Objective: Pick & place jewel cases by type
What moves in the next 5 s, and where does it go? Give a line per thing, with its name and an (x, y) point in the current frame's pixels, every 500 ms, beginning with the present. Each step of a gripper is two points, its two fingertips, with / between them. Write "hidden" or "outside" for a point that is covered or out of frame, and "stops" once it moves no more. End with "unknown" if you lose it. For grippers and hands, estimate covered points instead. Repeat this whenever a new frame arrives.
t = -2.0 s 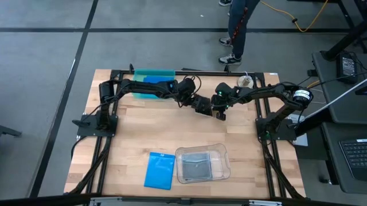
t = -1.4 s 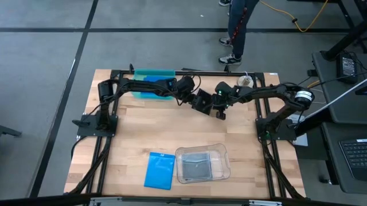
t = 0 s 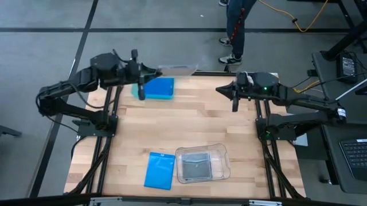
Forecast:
black CD jewel case: (178, 70) (173, 82) (171, 94) (169, 106) (165, 110) (153, 86) (140, 63) (152, 74) (179, 109) (195, 135) (196, 149)
robot's left gripper: (162, 72)/(162, 74) (158, 82)/(158, 83) (149, 85)/(150, 86) (150, 105)/(151, 105) (151, 111)/(151, 112) (145, 86)/(146, 87) (127, 68)/(127, 69) (133, 73)/(133, 73) (171, 112)/(171, 112) (185, 147)/(186, 148) (183, 162)/(183, 162)
robot's right gripper: (216, 89)/(216, 89) (215, 93)/(215, 93) (215, 93)/(215, 93) (215, 93)/(215, 92) (215, 93)/(215, 92) (215, 93)/(215, 93) (215, 98)/(215, 98) (215, 104)/(215, 103) (216, 111)/(216, 110) (217, 119)/(217, 119) (218, 123)/(218, 123)

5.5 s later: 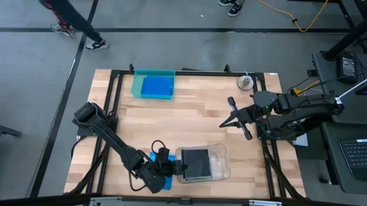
blue Blu-ray case: (159, 171) (159, 171) (159, 171) (159, 171) (159, 171) (159, 171) (159, 169) (159, 167) (161, 154) (165, 133) (178, 119)
robot's left gripper: (186, 166)/(187, 166) (187, 164)/(188, 164) (186, 166)/(187, 166) (186, 169)/(190, 169) (183, 172)/(189, 172) (171, 172)/(176, 172) (161, 177)/(161, 177) (158, 167)/(158, 167) (155, 150)/(155, 150) (162, 130)/(162, 130) (177, 115)/(177, 115)
robot's right gripper: (220, 127)/(219, 127) (223, 132)/(223, 132) (225, 129)/(224, 129) (224, 128)/(224, 128) (225, 129)/(225, 129) (226, 129)/(226, 129) (222, 121)/(222, 121) (220, 111)/(220, 111) (220, 109)/(220, 109) (221, 110)/(221, 110) (223, 105)/(223, 105)

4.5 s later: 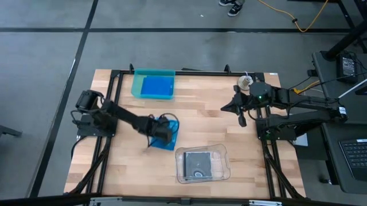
blue Blu-ray case: (165, 133) (178, 119) (178, 119) (178, 119) (178, 119) (178, 119) (181, 120) (185, 120) (186, 121) (188, 116) (188, 97)
robot's left gripper: (162, 130)/(162, 130) (177, 115)/(177, 115) (180, 103)/(180, 103) (167, 112)/(168, 112) (161, 115)/(166, 116) (160, 114)/(166, 116) (170, 117)/(175, 118) (182, 118)/(186, 119) (183, 121)/(186, 121) (189, 121)/(189, 121) (188, 97)/(188, 97)
robot's right gripper: (221, 110)/(221, 110) (223, 105)/(223, 105) (217, 102)/(217, 102) (213, 109)/(213, 109) (203, 114)/(203, 114) (198, 121)/(198, 121) (198, 121)/(198, 121) (198, 121)/(198, 121) (198, 121)/(198, 120) (202, 117)/(202, 116) (212, 95)/(212, 94)

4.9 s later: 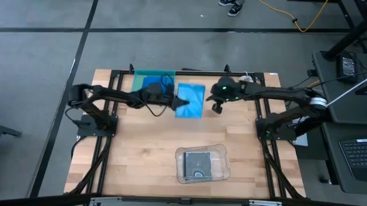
blue Blu-ray case: (190, 101) (183, 82) (182, 72) (178, 66) (179, 82) (174, 93) (176, 107) (180, 103) (182, 84) (184, 84) (185, 100)
robot's left gripper: (190, 104)/(190, 104) (181, 83)/(181, 83) (181, 76)/(181, 76) (179, 69)/(179, 69) (177, 78)/(177, 78) (172, 90)/(172, 90) (175, 108)/(175, 108) (178, 102)/(179, 102) (181, 79)/(181, 79) (181, 86)/(182, 86) (181, 104)/(181, 105)
robot's right gripper: (210, 99)/(210, 99) (225, 84)/(225, 84) (232, 88)/(232, 88) (231, 90)/(231, 89) (229, 90)/(229, 90) (228, 90)/(228, 90) (228, 89)/(228, 89) (228, 89)/(228, 89) (228, 90)/(228, 90) (228, 96)/(228, 96) (223, 95)/(222, 88)

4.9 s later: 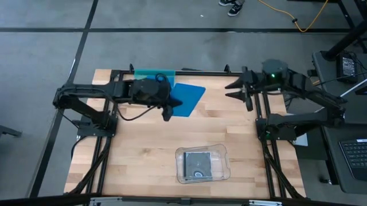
blue Blu-ray case: (185, 100) (185, 103) (185, 106) (185, 109) (187, 98) (191, 86) (191, 65) (182, 56) (157, 70) (158, 77) (161, 78)
robot's left gripper: (181, 103)/(182, 103) (181, 111)/(181, 111) (183, 113)/(183, 114) (184, 111)/(184, 111) (173, 113)/(173, 116) (147, 90)/(148, 93) (137, 72)/(139, 74) (127, 68)/(130, 70) (120, 66)/(123, 69) (115, 68)/(118, 71) (115, 68)/(117, 71)
robot's right gripper: (225, 95)/(225, 89) (205, 97)/(203, 87) (194, 107)/(191, 98) (192, 106)/(190, 103) (191, 100)/(191, 98) (199, 86)/(199, 85) (199, 64)/(200, 63) (190, 58)/(190, 58) (166, 68)/(166, 69) (163, 74)/(164, 75) (166, 75)/(167, 76)

